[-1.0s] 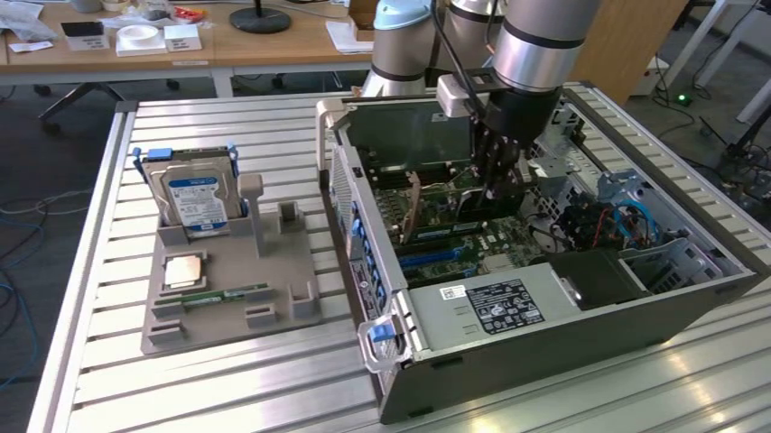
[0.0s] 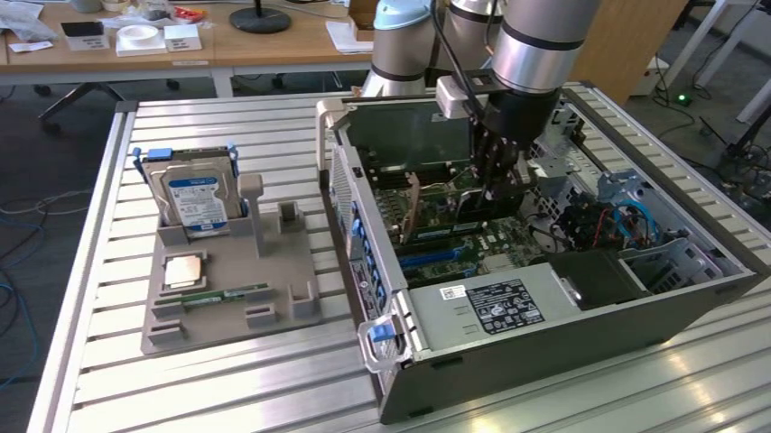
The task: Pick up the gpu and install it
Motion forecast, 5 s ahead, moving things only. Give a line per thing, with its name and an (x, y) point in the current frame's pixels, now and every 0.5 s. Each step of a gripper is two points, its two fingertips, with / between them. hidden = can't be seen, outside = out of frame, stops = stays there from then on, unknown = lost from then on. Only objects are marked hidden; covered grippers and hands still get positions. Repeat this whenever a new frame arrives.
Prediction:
black graphics card with metal bracket: (464, 209) (462, 211) (461, 213) (460, 215) (461, 218) (460, 220) (459, 221) (459, 222) (458, 224) stops
black robot gripper: (490, 198)/(488, 192) (489, 200)/(486, 194) (487, 203)/(485, 197) (487, 206)/(484, 200) (488, 208)/(485, 202) (486, 211)/(484, 205) (485, 213)/(483, 207) (485, 214)/(483, 208) (484, 216)/(482, 210) (481, 216)/(478, 210) (478, 217)/(475, 211)

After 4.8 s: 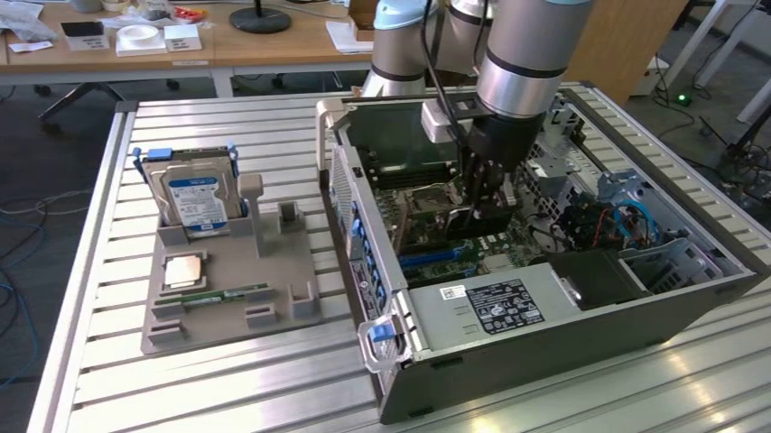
black graphics card with metal bracket: (453, 224) (452, 225) (449, 227) (447, 228) (446, 229) (445, 230) (444, 231) stops
black robot gripper: (478, 216)/(476, 210) (477, 219)/(475, 213) (474, 221)/(471, 215) (471, 222)/(469, 216) (470, 223)/(467, 216) (468, 224)/(466, 218) (467, 225)/(465, 219) (466, 226)/(463, 220) stops

